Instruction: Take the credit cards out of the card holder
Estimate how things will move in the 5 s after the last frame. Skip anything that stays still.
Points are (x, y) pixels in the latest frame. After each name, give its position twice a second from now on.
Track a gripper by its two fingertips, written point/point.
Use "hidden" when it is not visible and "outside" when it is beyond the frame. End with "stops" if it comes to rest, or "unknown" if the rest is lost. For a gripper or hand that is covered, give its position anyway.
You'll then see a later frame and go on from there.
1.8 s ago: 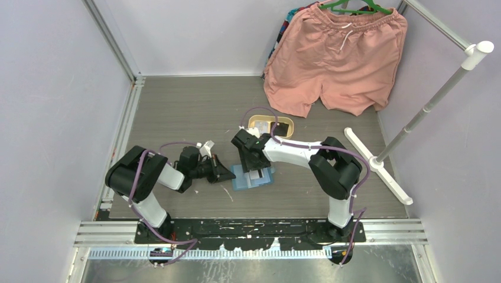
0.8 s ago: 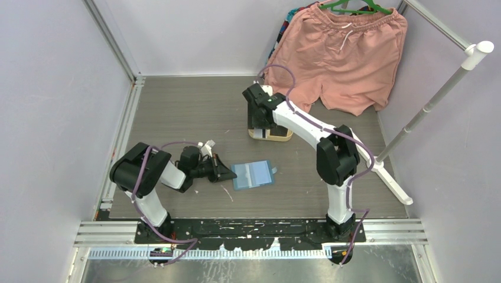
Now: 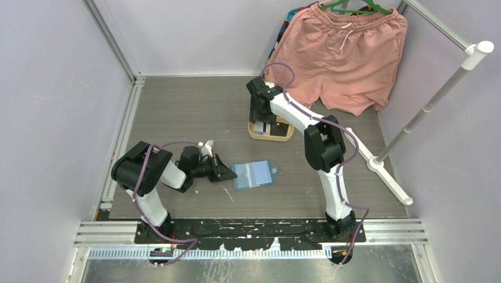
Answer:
blue card holder: (253, 175) (253, 175) (253, 175) (251, 175) (249, 175) (245, 173) stops
robot's left gripper: (236, 176)/(236, 176) (236, 176)/(236, 176) (235, 176)/(236, 176) (234, 176)/(234, 176) (231, 176)/(231, 175) (227, 172)/(228, 172) stops
robot's right gripper: (255, 122)/(268, 123) (254, 125)/(266, 126) (254, 125)/(266, 125) (251, 125)/(271, 125) (248, 119)/(269, 119) (241, 167)/(253, 165) (236, 167)/(246, 167) (233, 167)/(243, 167) stops

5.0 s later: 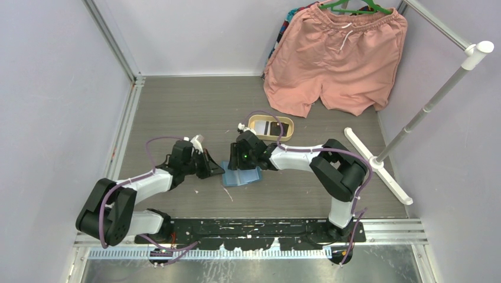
robot's right gripper: (229, 168)/(239, 167) (226, 169)/(241, 168) (223, 168)/(237, 166) (228, 170)/(243, 166) (249, 168)/(266, 162) (261, 156)/(279, 150) (231, 163)/(248, 156) (233, 187)/(247, 175) (231, 182)/(245, 170) stops

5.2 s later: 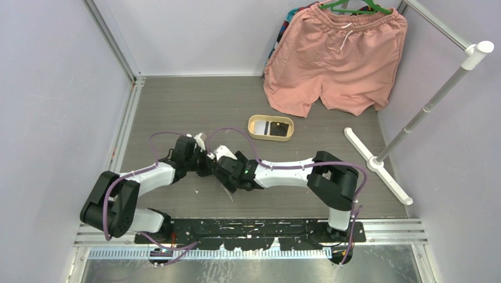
robot's right gripper: (233, 181)/(246, 168) (241, 173)/(256, 162) (250, 173)/(266, 162) (242, 162)/(260, 153) (224, 166)/(239, 164) (224, 173)/(237, 173) (226, 171)/(238, 172) (229, 170)/(237, 172) (235, 171)/(237, 172) (236, 172)/(236, 172) (241, 169)/(241, 169)

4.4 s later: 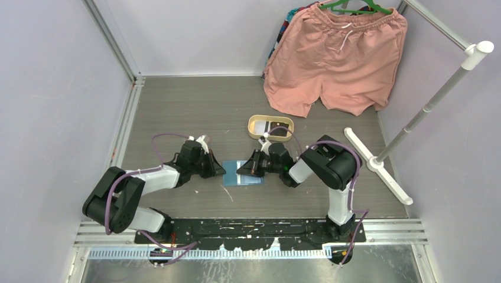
white printed card: hidden hidden hidden hidden hidden hidden hidden (247, 174) (247, 174) (249, 172) (253, 155)
robot's right gripper: (236, 172)/(236, 172) (240, 169)/(240, 169) (238, 171)/(242, 173) (235, 173)/(239, 174) (237, 170)/(240, 171) (234, 169)/(237, 170) (235, 170)/(235, 171) (236, 171)/(236, 171) (242, 173)/(242, 173) (244, 172)/(245, 173) (252, 167)/(252, 167)

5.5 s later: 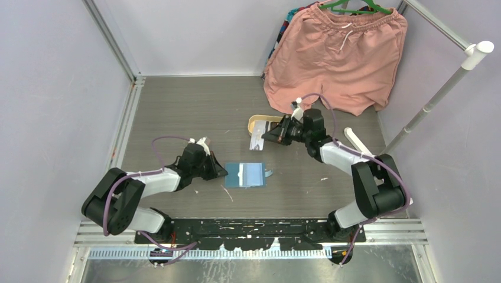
white printed card: (258, 138) (260, 128) stops
robot's right gripper: (263, 136)/(263, 136) (268, 113)/(268, 113) (266, 123)/(266, 123) (266, 123)/(266, 123) (265, 120)/(270, 124) (258, 115)/(267, 119) (264, 171)/(271, 172) (264, 174)/(268, 174) (266, 174)/(266, 174) (263, 172)/(263, 172) (261, 173)/(262, 173)

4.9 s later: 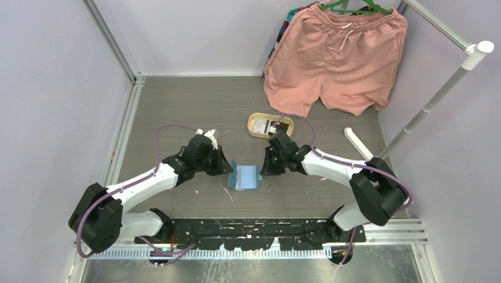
robot's left gripper: (231, 170)/(233, 170) (239, 173)/(242, 172) (247, 172)/(250, 171) (249, 172)/(253, 171) (246, 174)/(254, 172) (250, 172)/(257, 169) (248, 172)/(254, 168) (243, 170)/(252, 165) (234, 171)/(243, 166) (235, 172)/(240, 170) (236, 171)/(239, 169)
robot's right gripper: (262, 173)/(262, 173) (261, 174)/(262, 174) (261, 174)/(261, 174) (261, 175)/(261, 175) (262, 174)/(262, 174) (259, 173)/(259, 173) (254, 172)/(255, 172) (251, 170)/(251, 170) stops

